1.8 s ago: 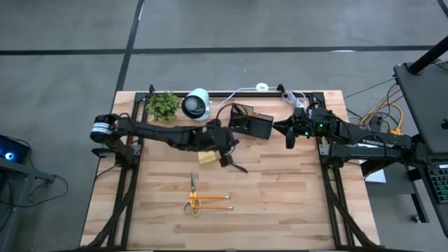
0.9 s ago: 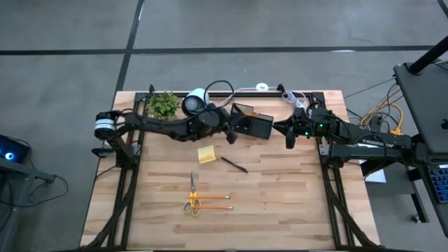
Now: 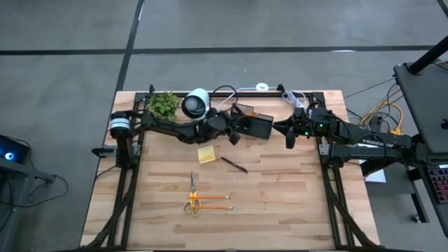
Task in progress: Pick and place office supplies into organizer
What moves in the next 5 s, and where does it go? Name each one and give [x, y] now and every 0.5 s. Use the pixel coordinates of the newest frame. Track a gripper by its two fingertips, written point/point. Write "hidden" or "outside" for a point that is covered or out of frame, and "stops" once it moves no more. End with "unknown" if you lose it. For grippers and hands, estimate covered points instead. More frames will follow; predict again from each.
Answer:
robot's left gripper: [235, 118]/[236, 119] [232, 117]/[233, 118] [233, 117]/[234, 118] [232, 117]/[234, 118] [233, 121]/[234, 122] [234, 120]/[235, 121] [233, 119]/[234, 120] [232, 118]/[235, 120] [233, 119]/[237, 122] [237, 122]/[241, 125] [240, 127]/[243, 132]

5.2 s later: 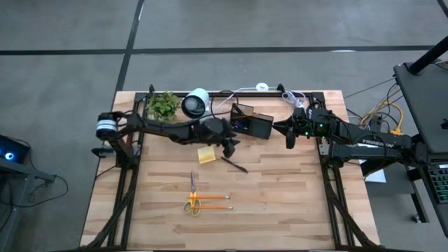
orange pencil: [209, 197] [209, 197] [209, 197] [209, 197] [209, 197] [209, 197] [209, 197] [209, 197] [209, 196] [212, 193] [220, 180]
robot's left gripper: [237, 134]/[240, 139] [227, 152]/[229, 157] [219, 174]/[219, 181] [215, 192]/[214, 199] [210, 196]/[210, 203] [208, 196]/[208, 203] [208, 195]/[209, 202] [209, 197]/[209, 200] [209, 199]/[209, 199] [210, 196]/[210, 196] [220, 178]/[220, 179]

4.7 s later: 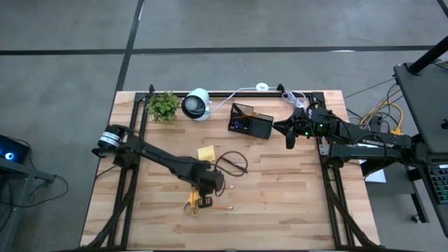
orange pencil: [214, 190] [225, 173] [235, 156] [243, 137] [246, 116] [249, 103] [249, 98] [246, 92] [244, 87] [246, 90] [249, 97]
robot's left gripper: [213, 191]/[213, 191] [227, 170]/[227, 170] [234, 154]/[234, 155] [239, 138]/[240, 138] [241, 117]/[241, 118] [245, 104]/[246, 104] [246, 97]/[246, 97] [243, 91]/[244, 92] [242, 88]/[242, 88] [244, 93]/[244, 93] [246, 98]/[246, 98]

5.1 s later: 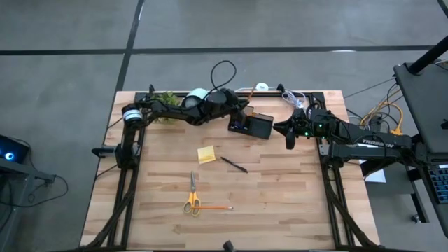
orange pencil: [249, 98] [249, 103] [247, 109] [247, 113] stops
robot's left gripper: [246, 99]/[246, 99] [245, 104]/[245, 105] [244, 109]/[245, 109] [244, 108]/[246, 111] [244, 104]/[246, 107] [247, 109]/[248, 112] [246, 126]/[247, 132] [242, 149]/[241, 157] [230, 171]/[230, 180] [219, 186]/[219, 194] [217, 190]/[218, 198]

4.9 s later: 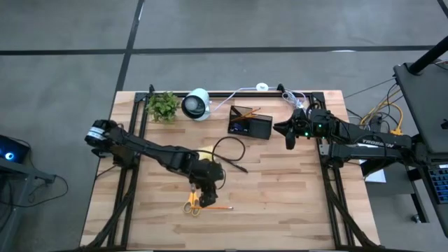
orange pencil: [212, 208] [212, 208] [212, 208] [212, 208] [212, 208] [213, 206] [213, 206] [218, 201] [226, 188] [234, 174] [244, 156]
robot's left gripper: [218, 189]/[219, 197] [212, 203]/[213, 212] [211, 204]/[211, 213] [210, 205]/[211, 214] [209, 205]/[210, 214] [209, 207]/[209, 209] [210, 210]/[210, 210] [213, 207]/[213, 207] [218, 198]/[218, 198] [227, 183]/[227, 184] [240, 160]/[240, 160]

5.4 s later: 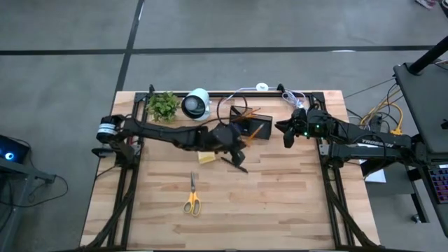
orange pencil: [251, 137] [252, 118] [252, 106] [252, 97] [250, 98] [249, 99] [247, 100] [246, 102] stops
robot's left gripper: [245, 142]/[246, 142] [247, 122]/[247, 122] [247, 103]/[247, 103] [249, 96]/[249, 96] [250, 98]/[250, 99] [245, 97]/[245, 97] [243, 101]/[244, 101] [241, 104]/[242, 104] [240, 107]/[240, 108] stops

